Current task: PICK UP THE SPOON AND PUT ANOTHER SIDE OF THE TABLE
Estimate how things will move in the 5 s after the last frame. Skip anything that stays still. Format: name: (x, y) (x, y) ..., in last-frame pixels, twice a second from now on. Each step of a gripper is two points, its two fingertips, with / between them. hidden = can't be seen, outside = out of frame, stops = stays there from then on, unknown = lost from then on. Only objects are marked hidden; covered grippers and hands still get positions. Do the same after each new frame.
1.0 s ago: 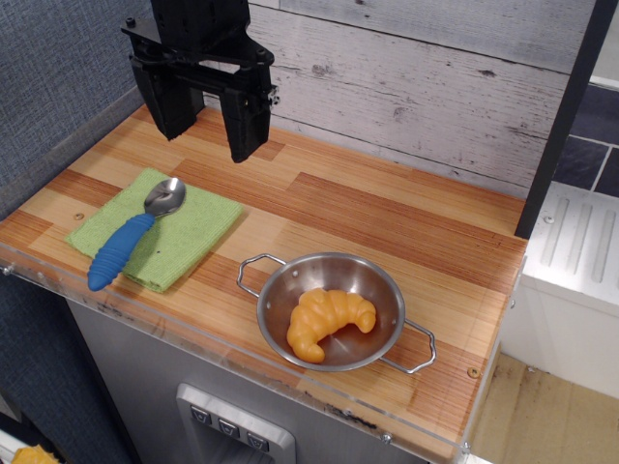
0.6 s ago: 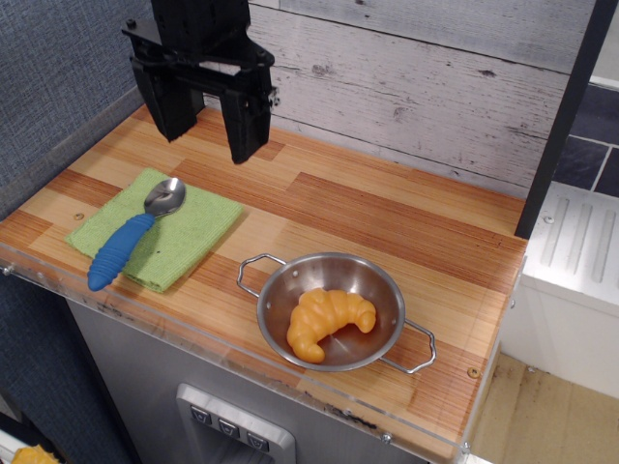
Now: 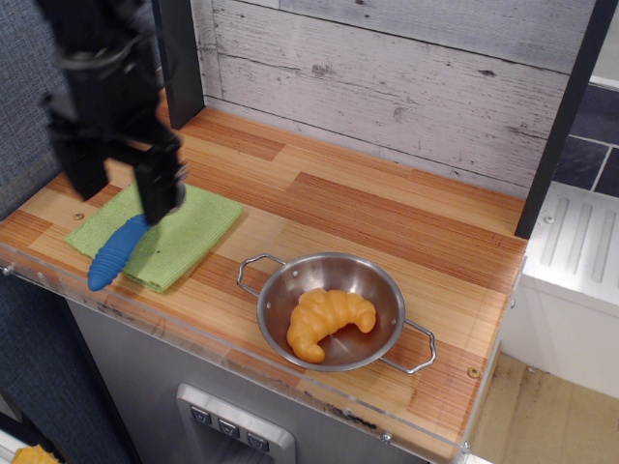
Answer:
blue-handled spoon: (134, 233) (134, 233) (134, 233) (136, 229) (145, 209) (266, 176) (381, 156) (414, 188) (416, 218) (413, 228) (413, 228)
black gripper: (90, 195)/(158, 219) (83, 235)/(148, 258) (90, 247)/(153, 270) (103, 246)/(140, 259) (111, 226)/(149, 238) (233, 192)/(271, 205) (351, 177)/(389, 190) (382, 210)/(421, 222) (384, 242)/(422, 254) (367, 227)/(414, 242) (318, 147)/(393, 164)

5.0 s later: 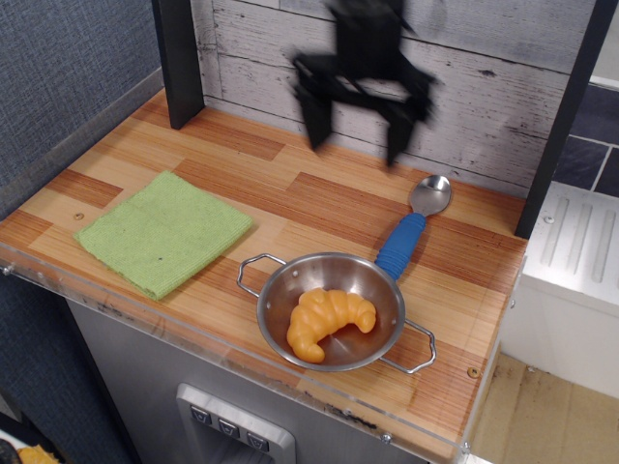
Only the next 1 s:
black gripper: (318, 147)/(393, 164) (214, 134)/(282, 151) (110, 121)/(171, 138)

